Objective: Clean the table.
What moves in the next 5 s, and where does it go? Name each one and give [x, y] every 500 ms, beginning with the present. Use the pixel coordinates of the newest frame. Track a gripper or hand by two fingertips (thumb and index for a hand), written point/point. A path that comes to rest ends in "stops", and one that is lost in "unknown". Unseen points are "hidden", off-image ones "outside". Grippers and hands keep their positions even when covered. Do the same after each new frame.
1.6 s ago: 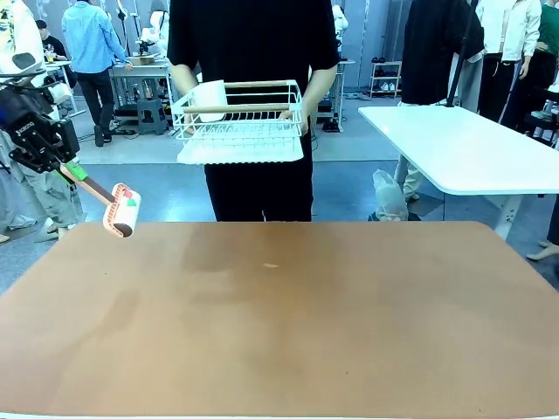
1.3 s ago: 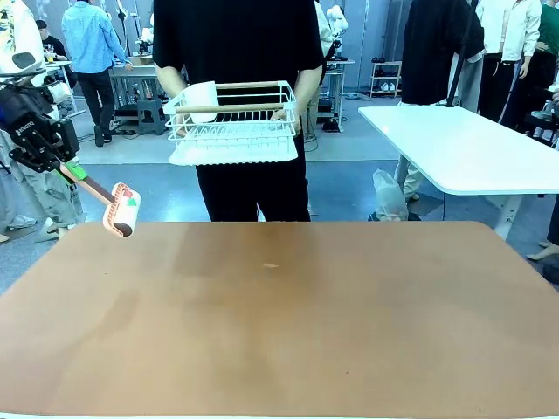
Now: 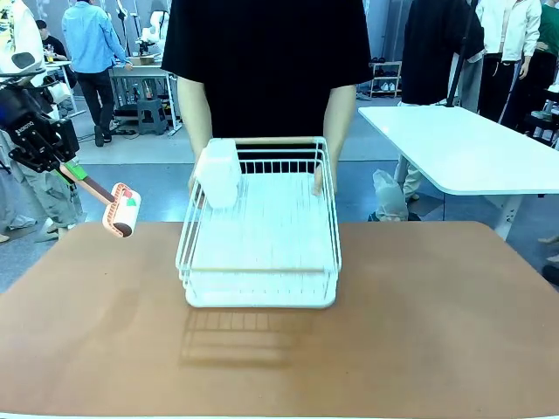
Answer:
white wire dish rack: [259, 226] [261, 249] [262, 263] stops
pink lint roller: [110, 202] [110, 202] [110, 202] [105, 205] [91, 214] [114, 231] [129, 240] [131, 252] [132, 257] [130, 263] [124, 283]
human hand on the left: [200, 179]/[193, 196] [201, 198]/[192, 214] [202, 208]/[192, 222] [208, 201]/[200, 212] [219, 201]/[212, 213] [227, 205]/[224, 218] [203, 208]/[194, 218] stops
human hand on the right: [316, 194]/[328, 198] [327, 209]/[334, 219] [335, 214]/[338, 227] [334, 205]/[337, 215] [332, 207]/[336, 219] [323, 208]/[326, 218] [312, 209]/[315, 220] stops
robot's left gripper: [82, 179]/[74, 183] [82, 179]/[74, 183] [82, 179]/[74, 183] [82, 180]/[74, 184] [73, 188]/[63, 193] [104, 204]/[97, 211] [122, 222]/[117, 230] [121, 234]/[117, 242] [123, 224]/[106, 254] [114, 230]/[94, 262] [100, 237]/[65, 270]

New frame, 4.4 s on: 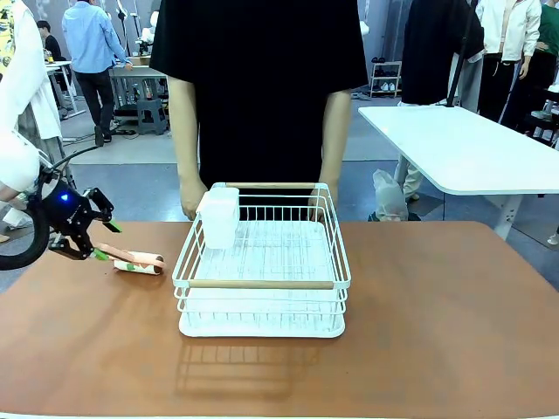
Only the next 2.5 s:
pink lint roller: [131, 259] [125, 279] stops
human hand on the right: [310, 209]/[314, 221] [309, 209]/[312, 221] [307, 209]/[309, 221] [304, 211]/[307, 221] [313, 207]/[319, 217] [326, 201]/[334, 213]
robot's left gripper: [117, 227]/[97, 261] [102, 238]/[70, 271] [88, 224]/[50, 256] stops

